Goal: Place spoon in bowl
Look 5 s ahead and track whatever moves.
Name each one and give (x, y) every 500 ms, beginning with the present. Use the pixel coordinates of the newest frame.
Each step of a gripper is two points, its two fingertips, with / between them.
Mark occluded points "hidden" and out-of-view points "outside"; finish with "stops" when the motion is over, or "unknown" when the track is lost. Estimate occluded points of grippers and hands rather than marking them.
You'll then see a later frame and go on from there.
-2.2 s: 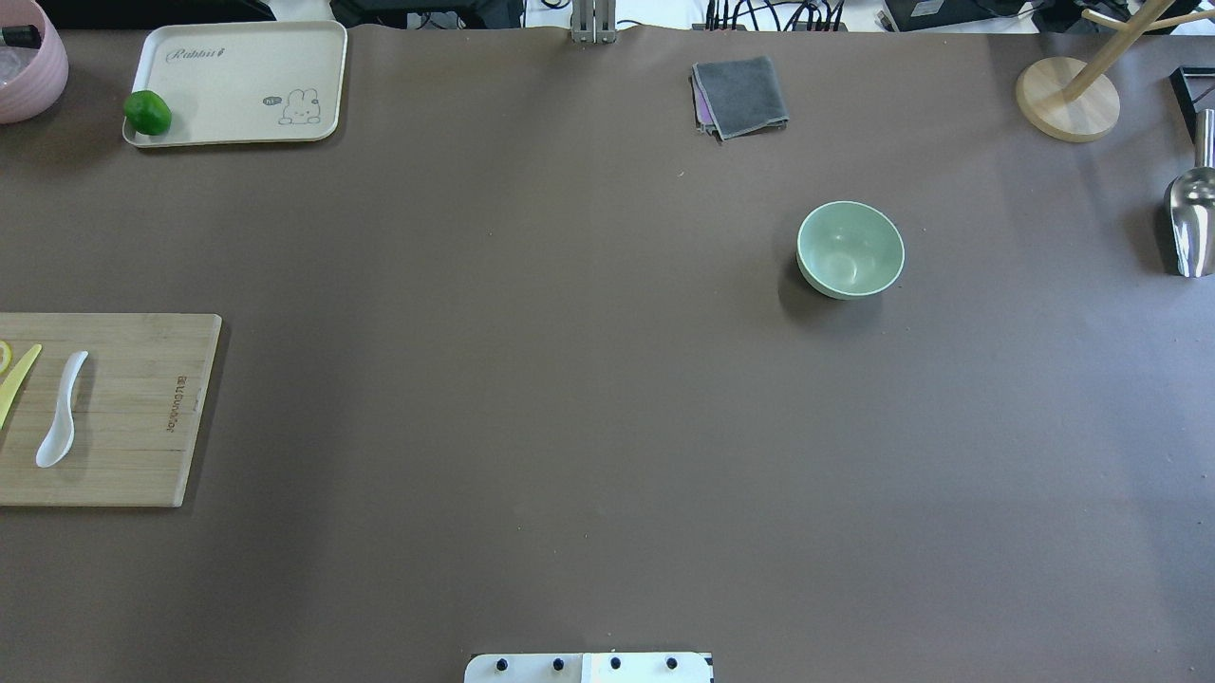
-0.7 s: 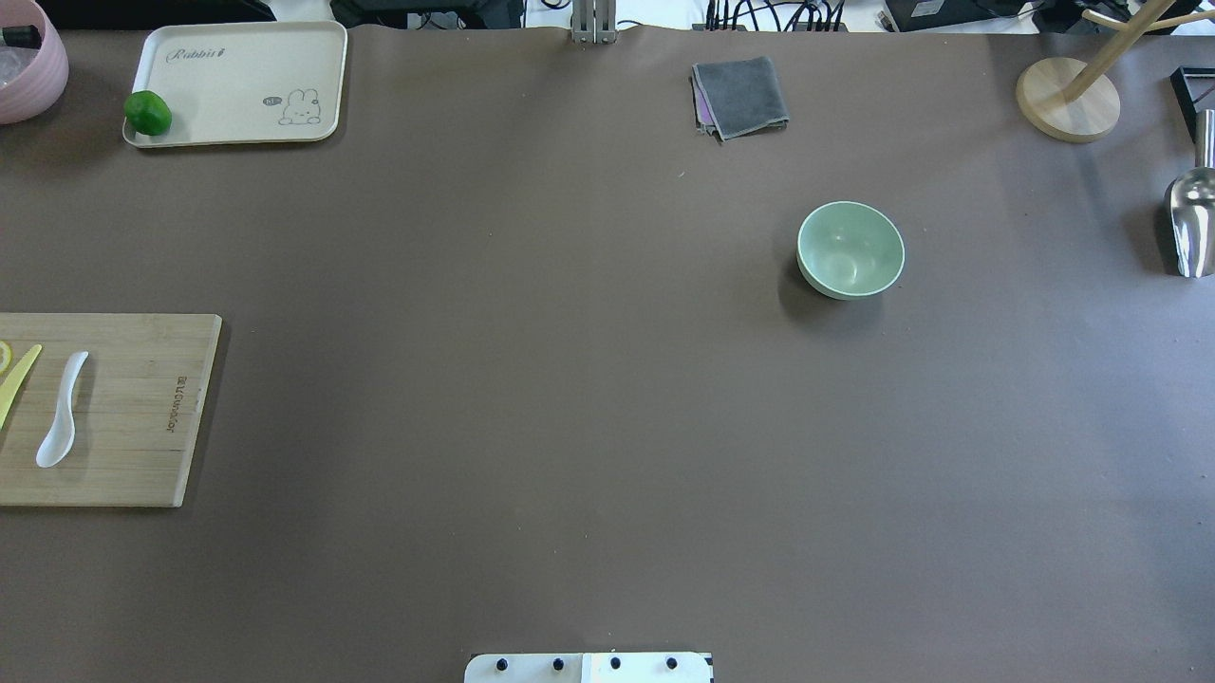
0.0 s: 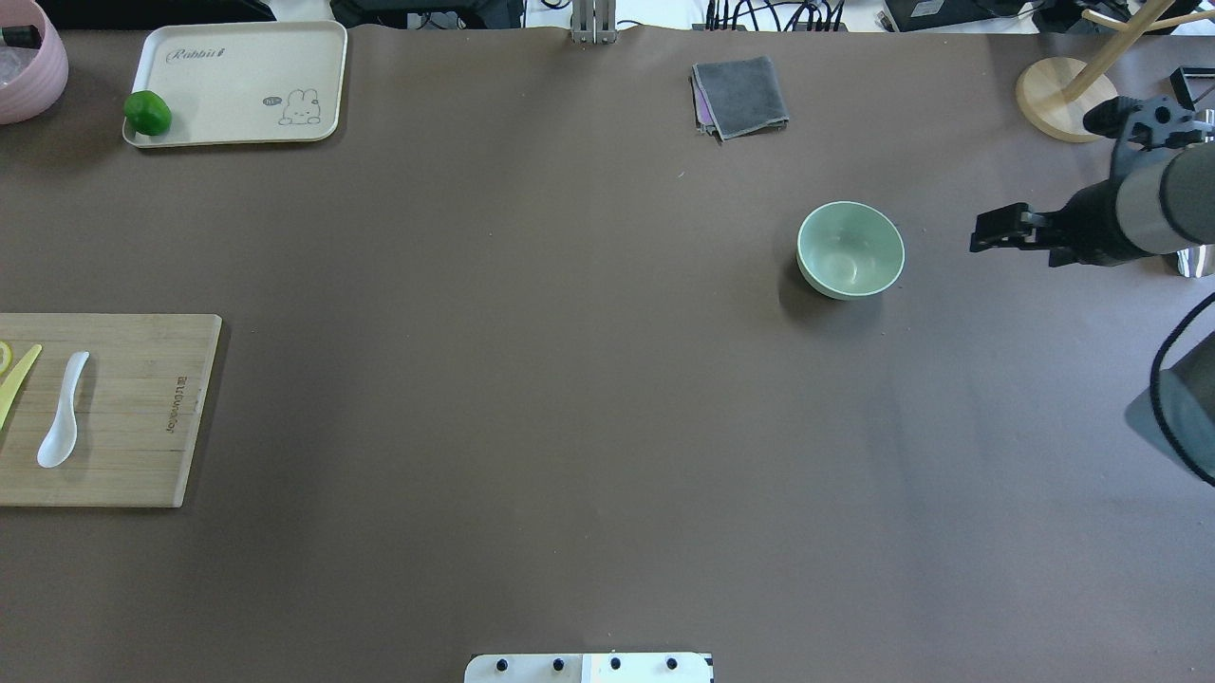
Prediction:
light green bowl: (850, 250) (850, 250) (844, 250) (745, 247) (624, 283) (574, 328) (556, 351) stops
robot's left gripper: outside outside outside outside outside outside outside outside/(37, 319) (4, 358)/(72, 348) (39, 368)/(85, 362) (67, 378)/(105, 373)
robot's right gripper: (978, 246)/(1052, 260) (872, 260)/(930, 278) (860, 278)/(887, 287) (791, 267)/(794, 268) (637, 326)/(640, 327) (584, 358)/(609, 371) (632, 257)/(704, 285) (869, 190)/(949, 199) (1058, 181)/(1136, 179) (1085, 184)/(1163, 180) (1086, 184)/(1163, 180)

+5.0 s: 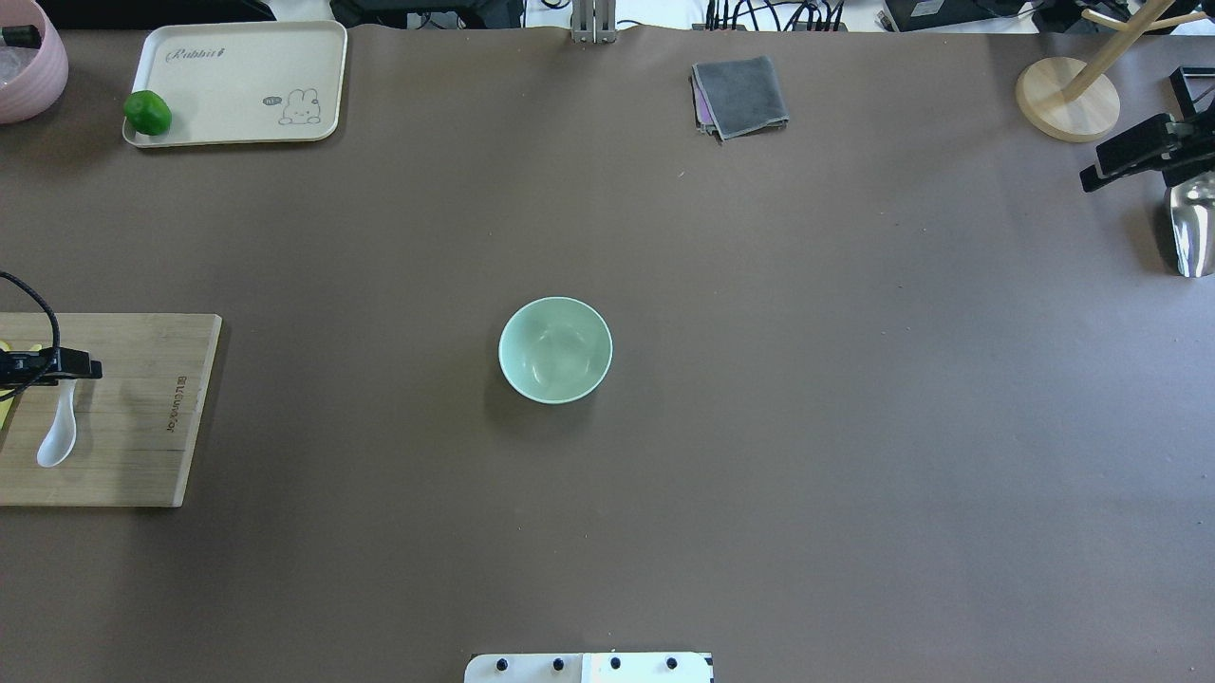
white soup spoon: (61, 414) (66, 412) (80, 406) (239, 357) (419, 307) (490, 320) (547, 330) stops
robot's left gripper: (66, 378)/(105, 372) (72, 381)/(100, 377) (99, 368)/(110, 366) (213, 304)/(222, 299) (422, 275)/(431, 267) (536, 295)/(545, 287) (502, 320)/(553, 288) (347, 284)/(425, 266) (61, 174)/(161, 187) outside outside
robot's right gripper: (1086, 184)/(1163, 180) (1085, 183)/(1163, 180) (1086, 184)/(1164, 181) (1098, 197)/(1177, 195) (1108, 204)/(1187, 202) (1109, 204)/(1188, 203) (1113, 205)/(1193, 204) (1194, 258)/outside outside outside outside

